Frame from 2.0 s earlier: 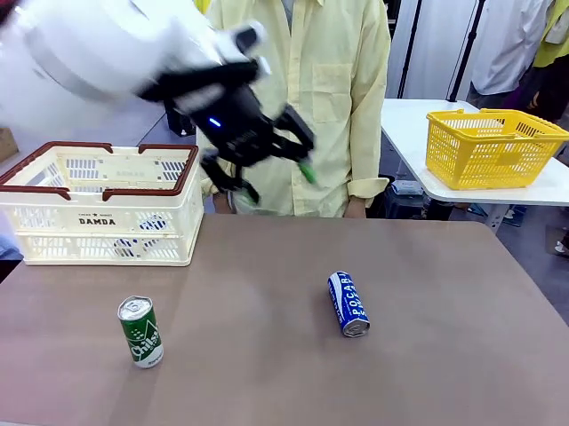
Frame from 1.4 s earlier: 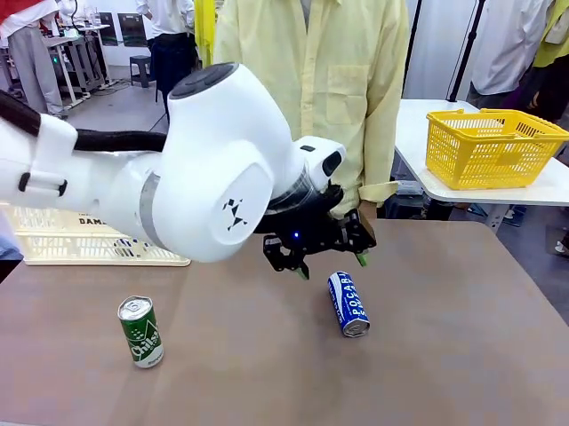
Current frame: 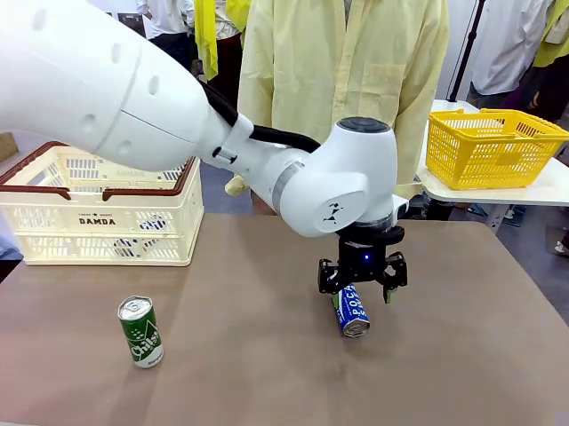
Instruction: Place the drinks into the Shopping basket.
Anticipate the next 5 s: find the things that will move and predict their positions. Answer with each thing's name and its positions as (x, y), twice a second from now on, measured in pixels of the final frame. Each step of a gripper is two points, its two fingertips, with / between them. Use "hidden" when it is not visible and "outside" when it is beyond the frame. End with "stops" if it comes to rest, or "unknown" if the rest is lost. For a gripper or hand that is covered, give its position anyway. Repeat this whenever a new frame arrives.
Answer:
blue Pocari Sweat can: (349, 304) (349, 304) (349, 304) (346, 305) (345, 300) (296, 264) (217, 210) (162, 170) (144, 153) (125, 136) (115, 150)
robot's left gripper: (388, 300)/(340, 303) (371, 304)/(327, 306) (366, 312)/(324, 314) (362, 311)/(332, 314) (359, 311)/(335, 313) (337, 242)/(310, 243) (216, 176)/(190, 175) (191, 185)/(167, 186) (196, 182)/(172, 182) (144, 145)/(124, 145) (126, 158)/(107, 159)

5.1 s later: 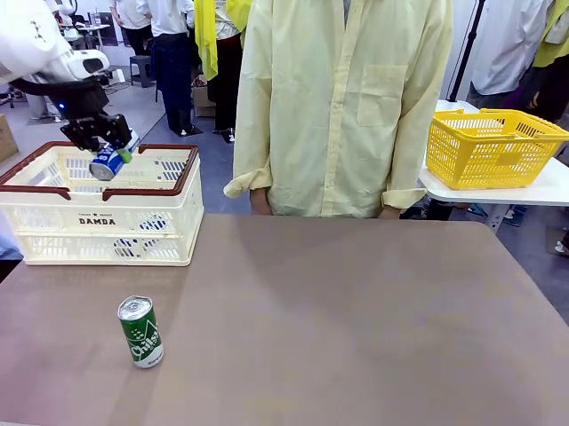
blue Pocari Sweat can: (114, 154) (118, 180) (123, 200) (124, 206) (124, 230) (124, 235) stops
robot's left gripper: (128, 162)/(109, 163) (130, 191)/(111, 192) (136, 211)/(117, 212) (140, 215)/(118, 216) (141, 207)/(109, 209) (132, 153)/(102, 170) outside outside outside outside outside

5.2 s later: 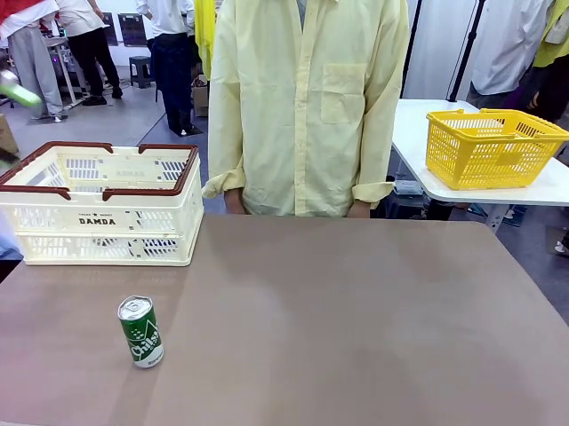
green Chilsung cider can: (140, 332) (140, 332) (140, 332) (140, 332) (140, 332) (140, 332) (140, 332) (141, 332) (141, 333) (141, 335) (136, 320)
robot's left gripper: (31, 105)/(16, 158) (86, 229)/(31, 244) (120, 233)/(65, 237) (120, 243)/(65, 249) (166, 272)/(108, 277) (164, 292)/(109, 294) (162, 311)/(110, 310) (166, 322)/(115, 320) (165, 326)/(116, 322) (156, 335)/(125, 332) (154, 329)/(123, 326)

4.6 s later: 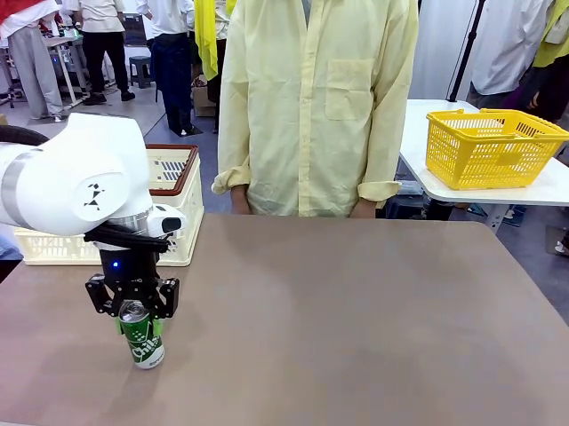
green Chilsung cider can: (141, 335) (135, 317) (86, 213) (82, 193) (88, 166) (118, 143) (128, 170) (138, 196) (138, 206) (144, 225) (145, 226)
robot's left gripper: (156, 335)/(125, 332) (151, 319)/(120, 317) (104, 212)/(69, 213) (97, 190)/(63, 191) (102, 166)/(71, 168) (130, 138)/(105, 139) (141, 169)/(119, 167) (151, 195)/(130, 193) (151, 204)/(130, 202) (156, 201)/(125, 200) (157, 196)/(121, 194)

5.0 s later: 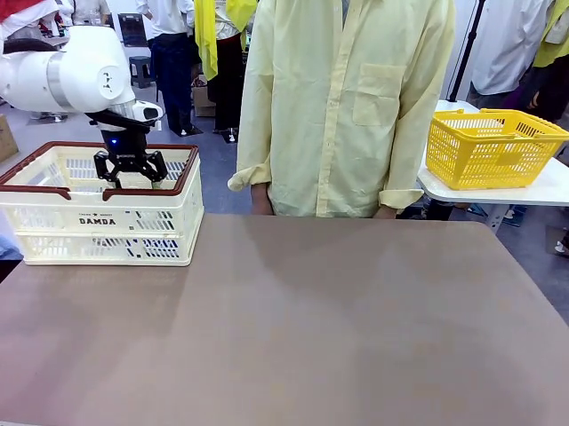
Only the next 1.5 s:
robot's left gripper: (157, 196)/(121, 194) (151, 170)/(116, 176) (42, 143)/(42, 177) outside/(11, 189)

